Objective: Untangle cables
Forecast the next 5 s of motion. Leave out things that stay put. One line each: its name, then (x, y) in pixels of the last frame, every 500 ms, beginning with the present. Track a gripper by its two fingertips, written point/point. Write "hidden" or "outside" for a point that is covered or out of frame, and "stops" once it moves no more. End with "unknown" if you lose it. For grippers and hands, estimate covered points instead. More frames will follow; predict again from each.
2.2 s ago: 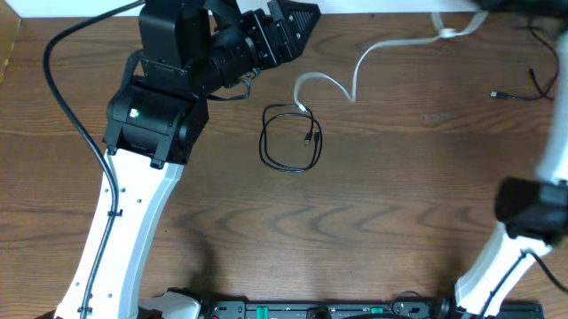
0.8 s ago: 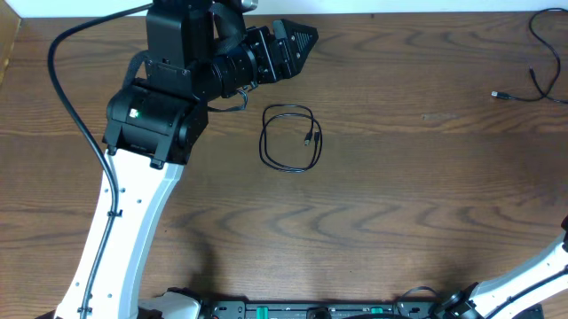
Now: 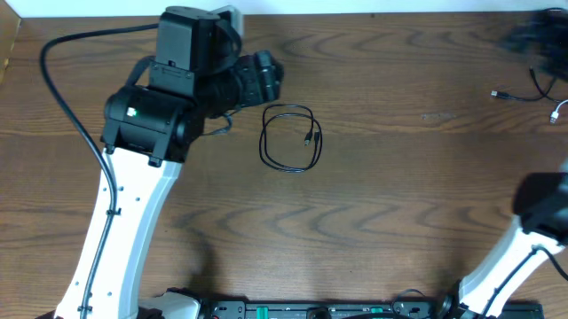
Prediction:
coiled black cable: (291, 138) (291, 138) (291, 138) (291, 138) (295, 140) (322, 140) (403, 128) (485, 117) (543, 114) (540, 135) (538, 151)
robot's left gripper: (239, 79)/(276, 71) (176, 93)/(211, 77) (173, 95)/(208, 78) (167, 97)/(203, 80) (165, 103)/(202, 88) (169, 112)/(205, 98) (169, 111)/(205, 96) (182, 108)/(216, 92) (243, 105)/(279, 98) (272, 111)/(307, 108) (240, 94)/(288, 100)
robot's right gripper: (491, 41)/(529, 61) (347, 84)/(379, 86) (310, 122)/(334, 125) (307, 133)/(328, 136) (311, 137)/(327, 139) (342, 147)/(342, 147) (437, 98)/(437, 98) outside outside (554, 114)/outside (476, 91)/(525, 100)

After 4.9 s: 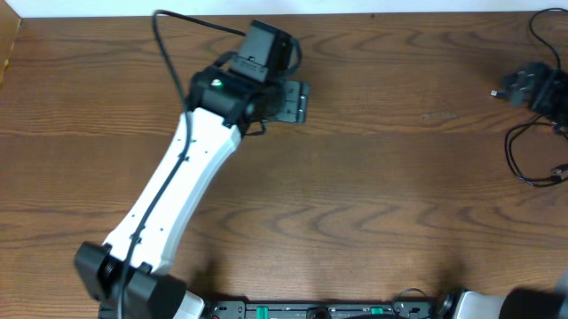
robot's left gripper: (264, 96)/(300, 101) (228, 94)/(277, 100) (228, 94)/(277, 100) (227, 94)/(277, 100) (227, 94)/(277, 100) (227, 94)/(277, 100) (227, 94)/(277, 100) (227, 94)/(277, 100) (227, 94)/(277, 100) (227, 94)/(277, 100) (221, 92)/(272, 98)
robot's right gripper: (500, 80)/(543, 97) (479, 117)/(541, 119) (484, 126)/(548, 129) (465, 107)/(529, 101) (437, 165)/(494, 158) (417, 182)/(468, 173) stops

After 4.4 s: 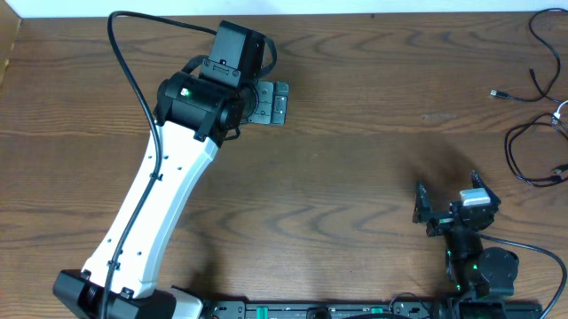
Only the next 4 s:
robot's left gripper: (227, 94)/(277, 100) (226, 94)/(276, 100) (167, 84)/(228, 84) (149, 103)/(208, 103) (149, 156)/(201, 154) (163, 176)/(210, 175) (168, 181)/(215, 181) stops

